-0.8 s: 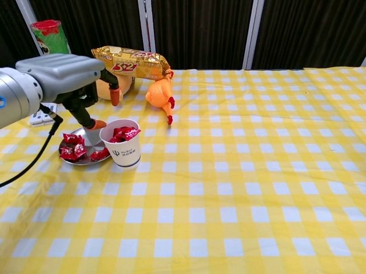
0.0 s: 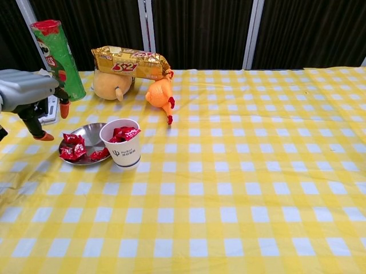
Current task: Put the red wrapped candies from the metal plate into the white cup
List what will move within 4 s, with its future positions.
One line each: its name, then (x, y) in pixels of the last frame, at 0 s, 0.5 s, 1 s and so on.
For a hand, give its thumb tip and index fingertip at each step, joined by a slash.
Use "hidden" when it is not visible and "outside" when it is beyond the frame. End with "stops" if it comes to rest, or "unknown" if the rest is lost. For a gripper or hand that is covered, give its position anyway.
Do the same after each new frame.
red wrapped candy: (79, 150) (79, 150) (84, 150) (87, 149) (88, 137) (97, 115) (114, 119) (123, 130) (124, 131)
robot hand: (53, 138)/(64, 118) (70, 149)/(78, 132) (80, 155)/(88, 140) (82, 153)/(89, 143) (85, 141)/(89, 132) (95, 118)/(98, 109) (112, 123)/(115, 113) (111, 120)/(118, 105) (57, 113)/(76, 57)

